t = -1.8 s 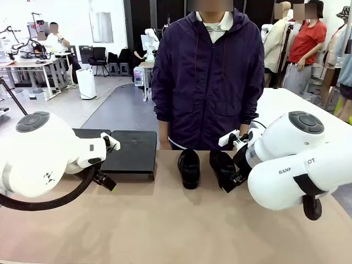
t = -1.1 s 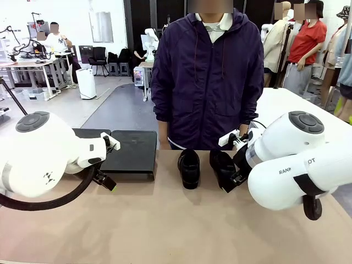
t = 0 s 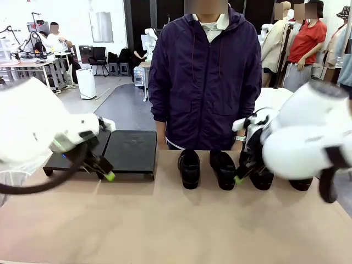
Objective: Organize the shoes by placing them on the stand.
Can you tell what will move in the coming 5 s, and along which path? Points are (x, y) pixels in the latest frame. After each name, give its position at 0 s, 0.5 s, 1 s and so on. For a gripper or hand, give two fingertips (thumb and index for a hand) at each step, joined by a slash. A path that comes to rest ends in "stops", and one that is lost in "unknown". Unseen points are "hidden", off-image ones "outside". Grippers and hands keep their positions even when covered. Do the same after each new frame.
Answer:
black leather shoe: (189, 168) (189, 168) (189, 168) (189, 168) (189, 168) (189, 161) (189, 134) (194, 104) (194, 105) (197, 106) (200, 108)
hand on the left: (167, 155)/(164, 162) (167, 155)/(163, 162) (167, 155)/(163, 162) (166, 154)/(163, 162) (165, 154)/(162, 161) (164, 154)/(161, 162) (162, 155)/(159, 162) (161, 156)/(157, 163) (161, 156)/(157, 163) (162, 155)/(159, 162) (167, 148)/(163, 153)
hand on the right: (231, 153)/(234, 161) (230, 153)/(233, 161) (221, 144)/(222, 150) (209, 145)/(211, 154) (194, 160)/(200, 178) (195, 156)/(199, 176) (195, 128)/(197, 146) (201, 94)/(203, 113) (200, 95)/(202, 114) (204, 95)/(205, 114) (207, 99)/(208, 118)
robot's left gripper: (111, 178)/(92, 170) (48, 137)/(31, 135) (14, 125)/outside (19, 126)/(2, 130) stops
robot's right gripper: (259, 170)/(239, 179) (335, 136)/(310, 138) outside/(343, 139) outside/(343, 137) outside/(343, 137) outside/(338, 138) (322, 140)/(298, 142) (321, 141)/(300, 141) (319, 145)/(299, 145) (289, 153)/(270, 155) (294, 154)/(275, 155)

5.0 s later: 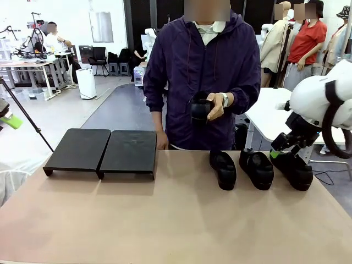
black leather shoe: (200, 108) (202, 108) (202, 107) (202, 107) (201, 107) (202, 106) (202, 105) (203, 104) (206, 104) stops
black leather shoe: (257, 168) (257, 168) (257, 168) (257, 168) (257, 168) (257, 168) (257, 168) (257, 168) (257, 169) (296, 169) (328, 169)
hand on the left: (167, 148)/(163, 153) (183, 114)/(192, 111) (192, 93)/(210, 85) (192, 93)/(211, 84) (193, 93)/(212, 85) (194, 92)/(213, 85) (194, 91)/(213, 82) (195, 91)/(213, 84) (199, 91)/(215, 85) (198, 90)/(215, 83) (196, 90)/(215, 82)
hand on the right: (207, 99)/(208, 118) (210, 99)/(210, 118) (211, 99)/(210, 118) (210, 99)/(209, 118) (210, 99)/(209, 118) (210, 98)/(209, 117) (211, 97)/(209, 116) (212, 96)/(211, 115) (216, 96)/(213, 116) stops
robot's right gripper: (294, 154)/(275, 155) (284, 163)/(266, 163) (280, 169)/(260, 168) (280, 168)/(260, 168) (282, 161)/(263, 159) (282, 164)/(262, 162) (276, 166)/(264, 165) (270, 167)/(268, 167) (269, 165)/(268, 165) (301, 150)/(300, 150) (346, 169)/(345, 169)

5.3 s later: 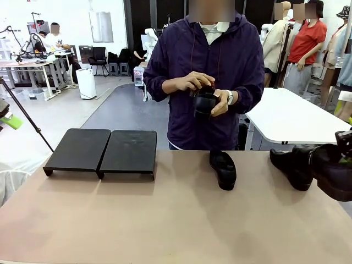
black leather shoe: (205, 102) (206, 103) (206, 102) (206, 103) (206, 104) (204, 106) (203, 105) (202, 106) (199, 127) (193, 163) (194, 168)
black leather shoe: (327, 170) (293, 187) (229, 210) (195, 218) (181, 223) (177, 222) stops
small reddish-brown shoe brush: (202, 87) (203, 89) (203, 88) (202, 89) (202, 90) (192, 100) (171, 127) hidden hidden hidden hidden
hand on the left: (195, 89)/(215, 80) (199, 91)/(216, 84) (199, 90)/(215, 84) (199, 91)/(215, 84) (198, 93)/(214, 85) (189, 103)/(201, 98) (167, 138)/(166, 146) (163, 153)/(160, 160) (165, 153)/(162, 161) stops
hand on the right: (215, 95)/(212, 113) (216, 94)/(214, 113) (216, 94)/(213, 113) (215, 95)/(213, 114) (215, 95)/(213, 115) (213, 97)/(212, 115) (211, 96)/(211, 115) (211, 96)/(210, 115) (207, 119)/(207, 138) (201, 157)/(203, 174) (205, 148)/(205, 160)
robot's right gripper: (344, 166)/(343, 166) (316, 181)/(314, 181) (246, 204)/(245, 204) (198, 221)/(197, 221) (193, 225)/(192, 224) (188, 224)/(184, 223) (194, 226)/(176, 222) (201, 220)/(172, 213) (249, 197)/(216, 190) outside/(334, 160) outside

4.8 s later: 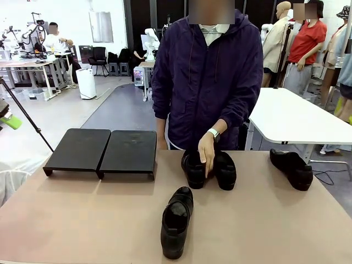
hand on the right: (203, 162)/(206, 178) (207, 126)/(202, 135) (228, 153)/(231, 161) (224, 154)/(227, 161) (223, 154)/(225, 162) (224, 155)/(226, 163) (226, 156)/(229, 163) (230, 156)/(232, 164) stops
robot's left gripper: (18, 127)/(0, 130) (18, 127)/(0, 130) (18, 127)/(0, 130) (19, 127)/(2, 131) (99, 159)/(75, 154) (163, 206)/(140, 193) (164, 205)/(141, 193) (182, 217)/(155, 208) (195, 222)/(168, 214) (202, 224)/(176, 213) (204, 225)/(178, 215)

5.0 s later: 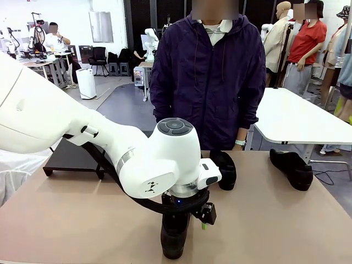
black leather shoe: (223, 169) (223, 169) (223, 169) (223, 169) (223, 169) (223, 169) (223, 169) (221, 130) (217, 103) (215, 101) (218, 103)
black leather shoe: (177, 222) (177, 222) (177, 222) (175, 221) (154, 180) (100, 164) (102, 168) (111, 152) (114, 143) (115, 145) (115, 147)
hand on the left: outside outside outside outside outside (170, 154)/(166, 162) (170, 154)/(166, 162) (167, 154)/(163, 162) (163, 155)/(160, 162) (161, 155)/(158, 162) (166, 150)/(162, 156)
hand on the right: (231, 157)/(234, 164) (231, 157)/(234, 164) (232, 157)/(234, 164) (232, 156)/(235, 164) (227, 149)/(231, 156) (238, 150)/(237, 161) (230, 164)/(237, 182) (228, 120)/(233, 140) (224, 91)/(229, 112) (222, 89)/(227, 110) (224, 92)/(229, 112)
robot's left gripper: (204, 225)/(178, 215) (196, 227)/(180, 220) (189, 224)/(187, 223) (188, 223)/(187, 223) (165, 181)/(164, 180) (109, 159)/(107, 159) (112, 164)/(111, 163) (121, 142)/(120, 142) (118, 142)/(117, 141) (121, 145)/(120, 144) (118, 144)/(117, 144)

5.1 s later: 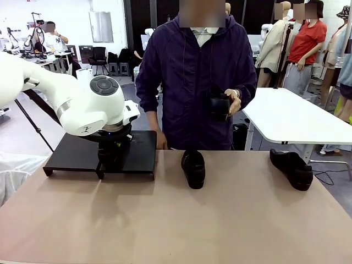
black leather shoe: (218, 103) (225, 104) (227, 103) (231, 104) (233, 104) (232, 104) (228, 102) (226, 100) (225, 99) (229, 108) (226, 157)
small reddish-brown shoe brush: hidden (198, 95) (217, 88) (219, 87) (220, 88) (218, 88) (195, 107) hidden hidden hidden hidden
hand on the left: (167, 148)/(163, 154) (196, 99)/(205, 91) (212, 88)/(229, 82) (214, 88)/(231, 82) (215, 88)/(232, 82) (213, 90)/(229, 82) (193, 106)/(200, 108) (176, 128)/(176, 136) (168, 148)/(165, 156) (168, 153)/(164, 161) (172, 154)/(168, 161)
hand on the right: (225, 92)/(229, 113) (232, 93)/(236, 114) (235, 91)/(238, 112) (239, 92)/(243, 113) (240, 92)/(245, 114) (239, 92)/(244, 113) (236, 90)/(241, 111) (235, 87)/(239, 109) (234, 87)/(238, 108) (237, 96)/(242, 117) (236, 151)/(239, 168)
robot's left gripper: (118, 144)/(117, 144) (122, 146)/(115, 144) (126, 143)/(109, 138) (129, 133)/(107, 130) (56, 129)/(33, 132) (33, 136)/(12, 139) stops
robot's right gripper: outside outside outside outside outside outside outside outside outside/(333, 161) (345, 175)/(313, 167) (339, 174)/(309, 167)

